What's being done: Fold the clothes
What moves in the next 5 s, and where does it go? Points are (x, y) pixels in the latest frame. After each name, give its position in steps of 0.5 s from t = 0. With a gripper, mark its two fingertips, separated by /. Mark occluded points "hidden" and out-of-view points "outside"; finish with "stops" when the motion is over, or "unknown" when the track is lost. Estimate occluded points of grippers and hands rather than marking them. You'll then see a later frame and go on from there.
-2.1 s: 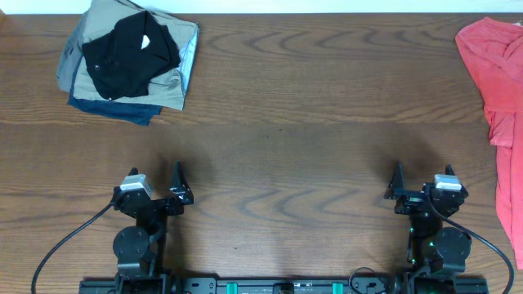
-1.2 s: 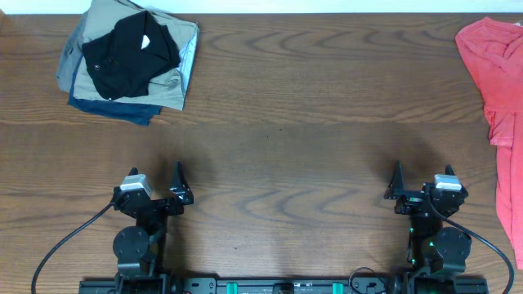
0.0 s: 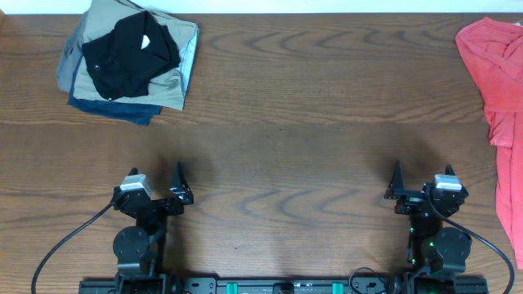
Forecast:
robot's right gripper: (398, 161)/(444, 166) (363, 172)/(387, 168) (374, 163)/(400, 157) (406, 95)/(446, 106) (481, 52)/(521, 76) outside outside outside (502, 91)/outside (506, 94)/outside (504, 100)/outside

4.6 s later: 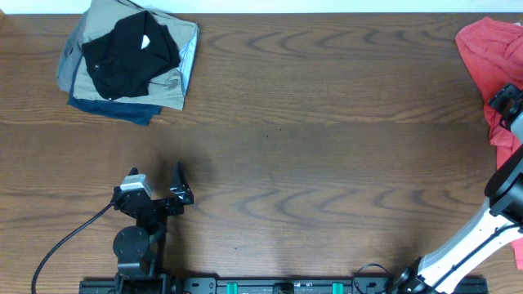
red printed t-shirt: (505, 106) (505, 106) (505, 106) (505, 106) (505, 106) (483, 110) (454, 114) (352, 113) (317, 130) (300, 151) (290, 164)
robot's right gripper: (505, 95)/outside (506, 100)/(521, 113) (511, 103)/(519, 109) (511, 104)/(517, 108) (514, 103)/(514, 103) (481, 80)/(481, 80) (380, 64)/(380, 64) (267, 116)/(267, 116) (242, 167)/(242, 167) (242, 185)/(243, 184) (220, 203)/(255, 184)

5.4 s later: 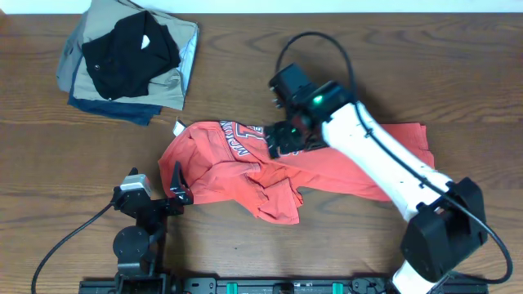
robot's right gripper: (276, 147)/(315, 140) (314, 128)/(354, 130) (363, 133)/(397, 153) (401, 158)/(426, 187) (432, 154)/(455, 188) (440, 173)/(458, 198) (432, 176)/(449, 199) (430, 178)/(447, 201) (430, 179)/(446, 200) (434, 183)/(440, 191) (437, 196)/(437, 196)

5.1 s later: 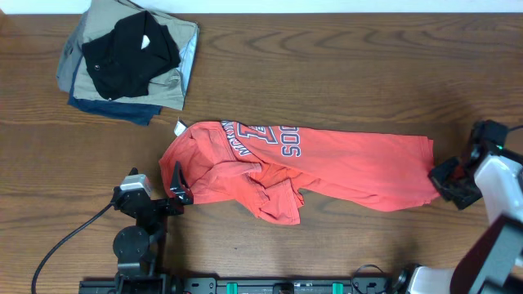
robot's left gripper: (138, 168)/(178, 163) (138, 168)/(178, 163) (139, 168)/(179, 162) (171, 159)/(205, 167) (196, 150)/(226, 157) (222, 160)/(248, 153) (235, 178)/(266, 164) (233, 181)/(260, 159) (230, 182)/(257, 160) (231, 183)/(258, 160) (234, 180)/(255, 163)
robot's right gripper: (441, 192)/(441, 192) (453, 181)/(453, 181) (444, 178)/(444, 178) (444, 176)/(444, 176) (441, 172)/(441, 172) stops

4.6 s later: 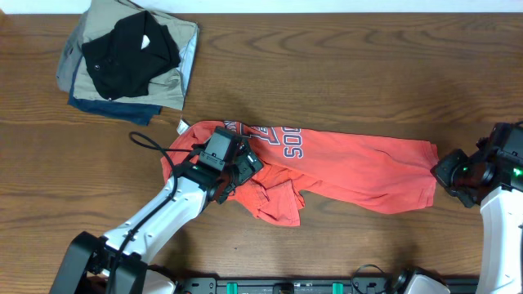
robot's left gripper: (231, 184)/(258, 161) (234, 179)/(254, 164) (236, 179)/(252, 166) (242, 170)/(248, 166) (238, 172)/(257, 157) (244, 169)/(251, 163) (241, 172)/(256, 159) (247, 167)/(272, 145) (247, 175)/(262, 142) (246, 183)/(252, 147) (247, 179)/(251, 153)

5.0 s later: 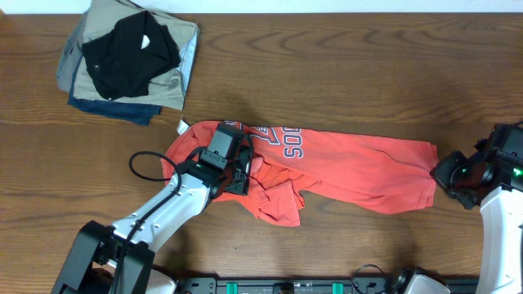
red printed t-shirt: (294, 170) (294, 170) (293, 170) (291, 172) (283, 177) stops
robot's left gripper: (247, 179)/(251, 153) (251, 173)/(253, 162) (255, 168)/(255, 167) (237, 191)/(237, 190) (200, 242)/(200, 241) (182, 266)/(202, 241) (204, 233)/(234, 206) (225, 222)/(257, 202) (237, 210)/(256, 199) (246, 205)/(247, 204) (241, 199)/(241, 198)

